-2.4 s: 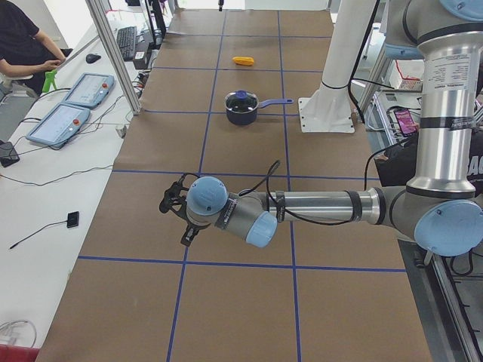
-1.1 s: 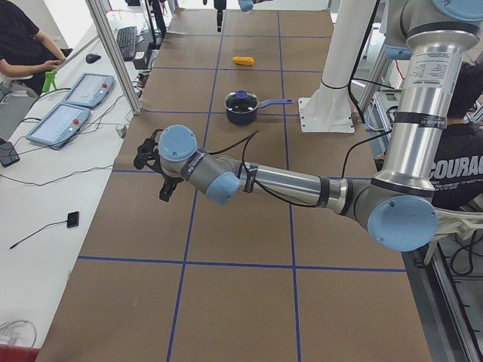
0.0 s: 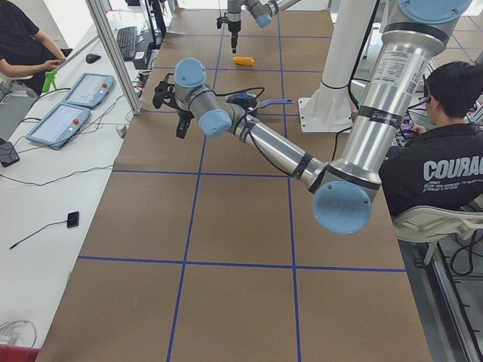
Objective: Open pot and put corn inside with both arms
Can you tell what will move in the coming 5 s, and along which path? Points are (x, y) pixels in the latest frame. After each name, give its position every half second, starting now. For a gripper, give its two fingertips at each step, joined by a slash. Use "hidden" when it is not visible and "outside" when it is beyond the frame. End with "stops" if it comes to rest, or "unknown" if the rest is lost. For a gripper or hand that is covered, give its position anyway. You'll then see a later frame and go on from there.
yellow corn cob: (243, 61) (243, 61) (243, 61) (243, 61) (243, 61) hidden hidden (223, 48) stops
robot's left gripper: (182, 135)/(190, 115) (192, 116)/(198, 97) (197, 108)/(202, 90) (197, 108)/(203, 90) (199, 108)/(205, 90) (208, 104)/(212, 88) (222, 95)/(226, 80) (232, 92)/(235, 79) (233, 96)/(236, 84) (235, 99)/(239, 87) (237, 101)/(241, 90)
robot's right gripper: (235, 55)/(236, 48) (243, 63)/(243, 55) (245, 65)/(245, 57) (245, 66)/(245, 60) (245, 65)/(245, 62) (241, 62)/(241, 58) (232, 56)/(233, 53) (225, 52)/(225, 49) stops

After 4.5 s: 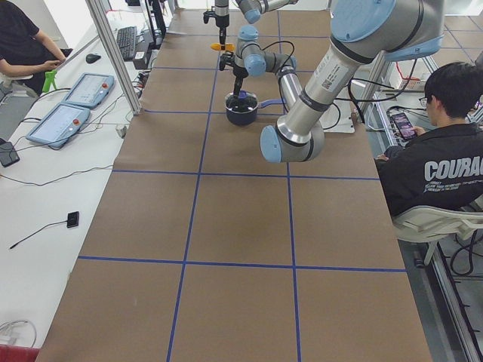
yellow corn cob: (222, 47) (222, 47) (222, 47) (222, 47) (222, 47) (221, 47) (221, 52) (222, 61) (229, 75) (236, 88) (239, 94)
glass lid with blue knob: (241, 100) (241, 100) (241, 100) (241, 100) (241, 100) (242, 96) (237, 111) (230, 131) (223, 156) (216, 179) (218, 183)
robot's left gripper: (235, 99)/(238, 87) (237, 101)/(241, 90) (239, 102)/(243, 91) (239, 103)/(243, 93) (239, 101)/(242, 93) (240, 96)/(243, 88) (236, 105)/(241, 97) (226, 131)/(233, 122) (215, 159)/(223, 149) (214, 179)/(223, 168) (216, 188)/(225, 176)
robot's right gripper: (224, 51)/(224, 48) (224, 51)/(224, 48) (224, 51)/(224, 48) (224, 51)/(224, 48) (224, 51)/(224, 48) (223, 51)/(223, 48) (219, 53)/(221, 50) (221, 65)/(223, 62) (230, 81)/(232, 77) (235, 93)/(237, 89) (239, 99)/(241, 95)

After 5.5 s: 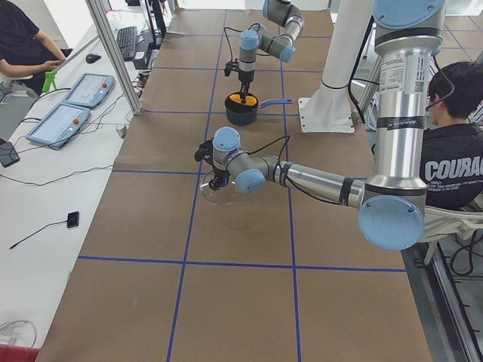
yellow corn cob: (243, 100) (242, 105) (241, 110) stops
glass lid with blue knob: (220, 188) (222, 191) (223, 195) (220, 199) (218, 203) (216, 206) stops
robot's left gripper: (217, 188)/(226, 177) (217, 190)/(227, 179) (219, 196)/(228, 184) (215, 204)/(224, 193) (211, 204)/(220, 193) (211, 207)/(220, 195) (212, 207)/(221, 196) (213, 207)/(222, 196) (212, 208)/(222, 196) (210, 204)/(222, 190) (202, 201)/(216, 185)
robot's right gripper: (243, 105)/(245, 100) (243, 105)/(245, 100) (231, 97)/(235, 87) (219, 79)/(223, 71) (217, 70)/(220, 63) (217, 70)/(220, 62) (217, 70)/(220, 62) (217, 70)/(220, 62) (217, 70)/(220, 62) (215, 67)/(218, 59) (210, 49)/(211, 42)

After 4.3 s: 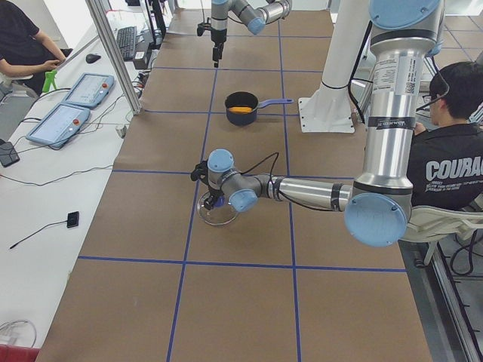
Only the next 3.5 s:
robot's left gripper: (211, 207)/(222, 194) (207, 200)/(220, 185) (187, 207)/(202, 190) (169, 219)/(187, 199) (164, 231)/(183, 209) (159, 234)/(180, 212) (157, 237)/(177, 214) (157, 239)/(177, 216)
robot's right gripper: (216, 69)/(220, 61) (211, 57)/(214, 49) (211, 36)/(211, 29) (216, 18)/(215, 12) (221, 7)/(220, 1) (221, 6)/outside stops

